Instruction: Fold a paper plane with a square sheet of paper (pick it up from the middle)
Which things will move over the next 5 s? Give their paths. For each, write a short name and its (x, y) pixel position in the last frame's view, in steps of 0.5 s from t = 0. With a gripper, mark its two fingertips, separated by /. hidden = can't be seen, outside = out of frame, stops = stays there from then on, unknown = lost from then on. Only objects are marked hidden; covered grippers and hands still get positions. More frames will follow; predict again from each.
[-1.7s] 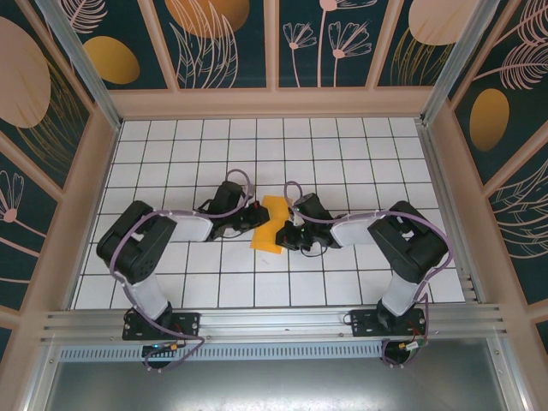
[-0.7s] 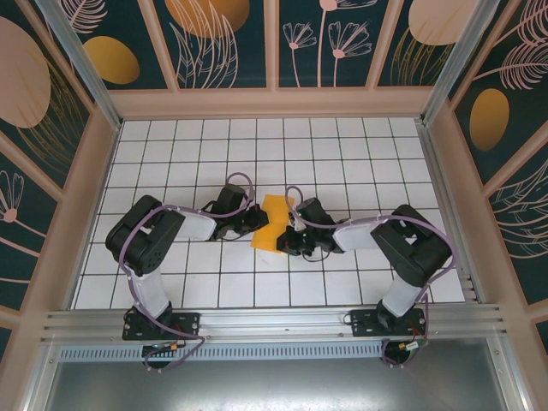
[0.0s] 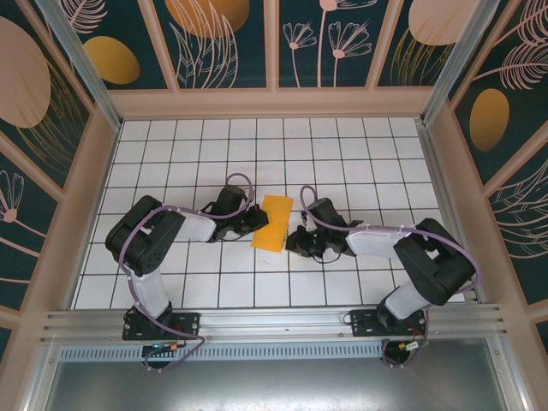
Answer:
orange paper sheet: (272, 223) (272, 223) (272, 222) (270, 220) (285, 189) (300, 207) (285, 217) (282, 217) (281, 217) stops
robot's left gripper: (268, 221)/(268, 220) (268, 220)/(268, 220) (267, 220)/(269, 219) (257, 202)/(261, 200) (229, 206)/(236, 202) (211, 211)/(220, 204) (200, 214)/(210, 206) (208, 219)/(218, 212) (221, 217)/(231, 210) (246, 195)/(251, 192) (266, 198)/(269, 196)
robot's right gripper: (286, 247)/(289, 249) (280, 230)/(287, 235) (276, 225)/(283, 229) (276, 226)/(278, 228) (284, 198)/(285, 198) (305, 211)/(305, 211) (255, 224)/(269, 222) (270, 220)/(272, 221) (268, 227)/(270, 228) (264, 220)/(268, 223) (291, 218)/(296, 223)

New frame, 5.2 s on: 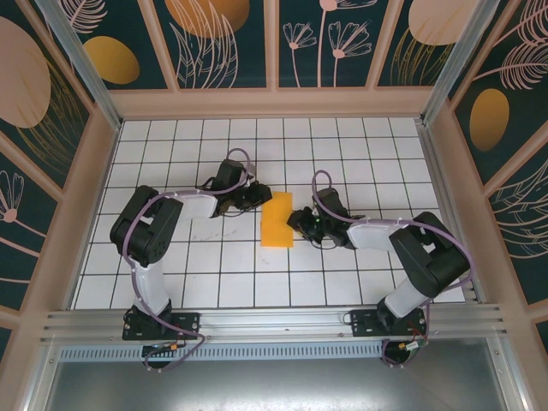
robot's left gripper: (269, 198)/(272, 196) (269, 205)/(271, 203) (269, 205)/(271, 203) (269, 205)/(271, 203) (269, 205)/(272, 203) (268, 206)/(272, 204) (268, 206)/(272, 204) (263, 203)/(270, 200) (274, 229)/(286, 234) (279, 240)/(292, 249) (284, 243)/(284, 244)
robot's right gripper: (289, 222)/(294, 227) (287, 225)/(293, 230) (289, 225)/(295, 230) (288, 224)/(295, 230) (286, 225)/(291, 230) (284, 220)/(290, 225) (283, 212)/(289, 217) (289, 222)/(290, 224) stops

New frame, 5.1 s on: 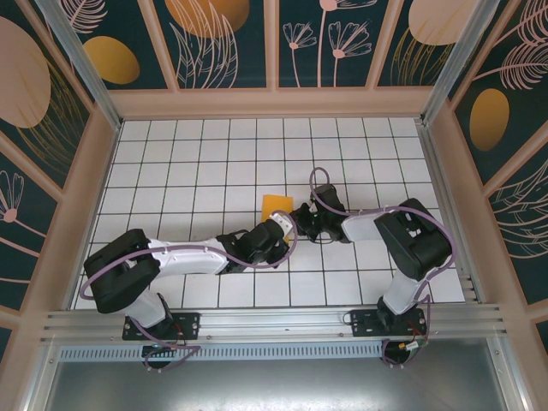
robot's left gripper: (283, 243)/(283, 243) (280, 237)/(292, 247) (281, 241)/(286, 245) (284, 239)/(284, 239) (282, 234)/(282, 234) (282, 237)/(282, 237) (274, 233)/(274, 233) (270, 227)/(270, 227) (267, 228)/(267, 228) stops
robot's right gripper: (286, 222)/(287, 223) (286, 222)/(287, 223) (287, 222)/(288, 223) (287, 222)/(290, 225) (298, 206)/(301, 208) (282, 200)/(284, 201) (281, 205)/(282, 206) stops

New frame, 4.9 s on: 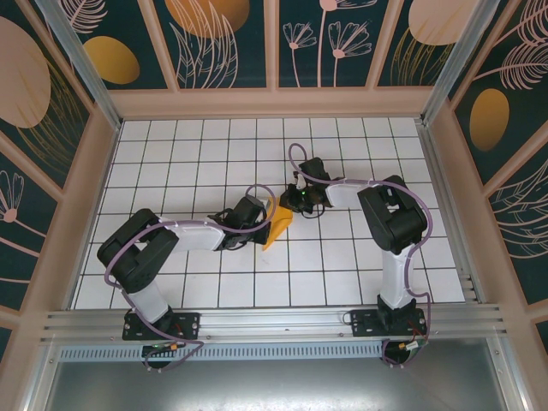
robot's right gripper: (281, 205)/(282, 206) (280, 204)/(282, 205) (291, 211)/(292, 212) (273, 241)/(274, 242) (271, 241)/(271, 241) (269, 241)/(269, 242) (269, 242)/(270, 243) (268, 242)/(268, 242) (271, 239)/(271, 240) (277, 229)/(278, 229) (278, 231)/(279, 232)

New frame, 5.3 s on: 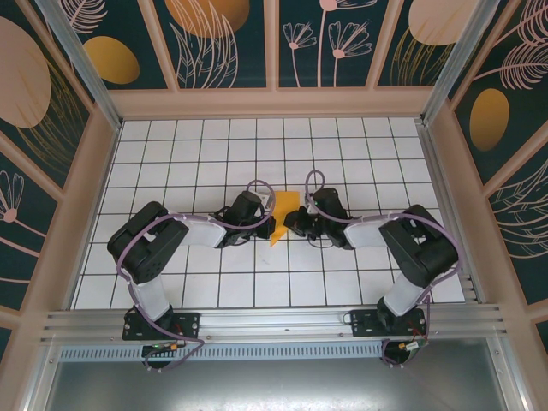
robot's right gripper: (283, 223)/(284, 223) (288, 223)/(288, 223) (289, 220)/(289, 221) (293, 218)/(294, 218) (297, 211)/(297, 211) (297, 214)/(298, 215) (289, 198)/(290, 198) (289, 201)/(289, 201) (288, 201)/(289, 201) (286, 218)/(287, 218) (282, 224)/(283, 225)

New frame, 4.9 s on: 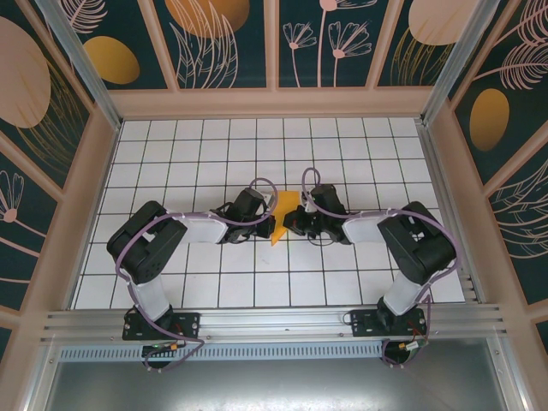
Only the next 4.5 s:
robot's right gripper: (282, 223)/(283, 224) (283, 229)/(284, 229) (291, 218)/(292, 218) (293, 221)/(294, 222) (296, 219)/(297, 219) (298, 211)/(298, 211) (299, 214)/(299, 214) (287, 212)/(288, 213) (286, 219)/(286, 219) (287, 220)/(287, 220)

